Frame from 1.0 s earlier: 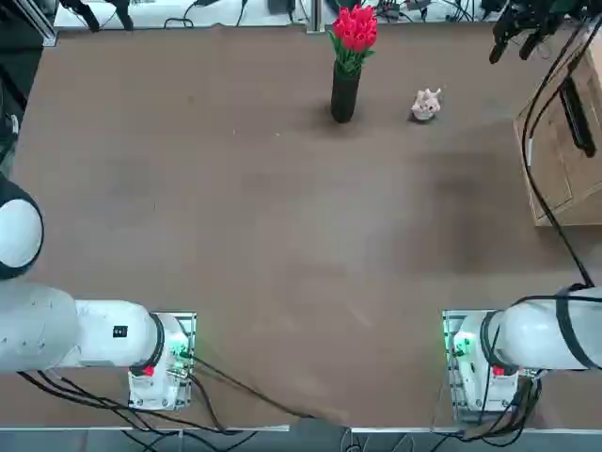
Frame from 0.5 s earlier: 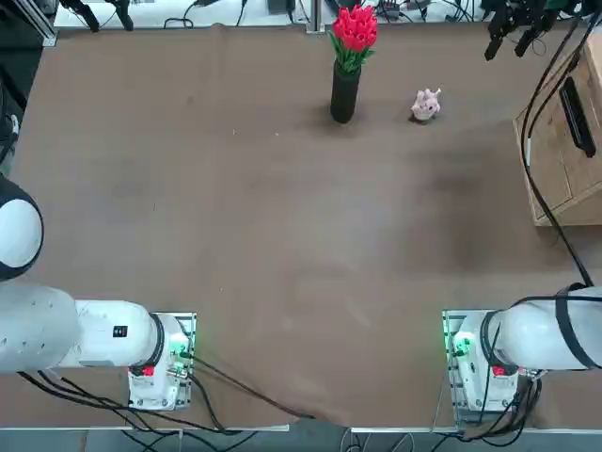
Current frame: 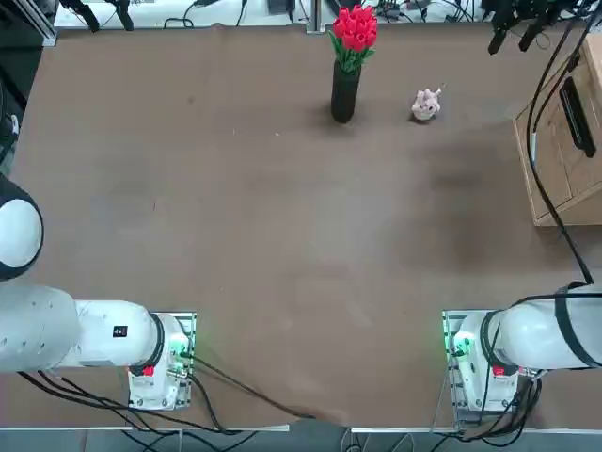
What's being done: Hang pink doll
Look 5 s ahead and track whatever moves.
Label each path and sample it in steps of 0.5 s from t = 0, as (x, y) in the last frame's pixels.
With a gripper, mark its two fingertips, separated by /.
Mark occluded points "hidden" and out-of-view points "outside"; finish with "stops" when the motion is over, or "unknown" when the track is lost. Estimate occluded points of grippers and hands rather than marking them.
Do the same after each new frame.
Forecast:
pink plush doll: (426, 105) (426, 105) (426, 105) (426, 105) (426, 105) (426, 105) (426, 105) (427, 105) (427, 104) (446, 91) (487, 70)
right gripper: (491, 53)/(522, 50) (489, 67)/(521, 69) (468, 69)/(498, 81) (442, 69)/(463, 90) (421, 77)/(433, 101) (411, 85)/(418, 110) (411, 95)/(417, 116) (414, 101)/(416, 114) (416, 101)/(416, 111) (432, 87)/(434, 97) (472, 65)/(475, 74)

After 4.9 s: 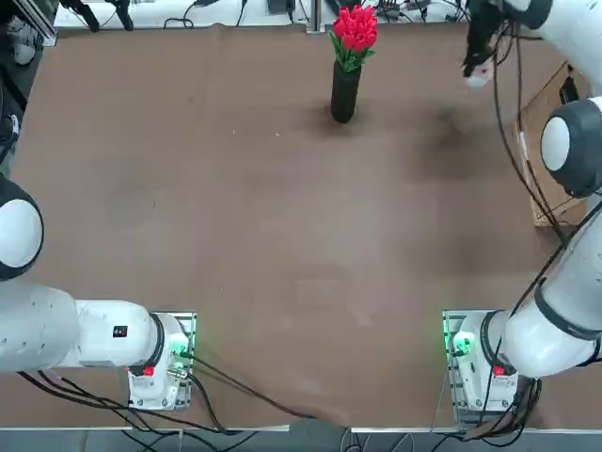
pink plush doll: (479, 72) (511, 66) (532, 67) (541, 72) (540, 73) (542, 77) (541, 80) stops
right gripper: (465, 67)/(467, 76) (496, 60)/(499, 69) (517, 60)/(521, 69) (528, 64)/(531, 73) (527, 64)/(530, 73) (529, 68)/(532, 77) (529, 71)/(533, 80) (528, 61)/(537, 83) (524, 56)/(546, 82) (515, 45)/(541, 59) (506, 34)/(537, 36)

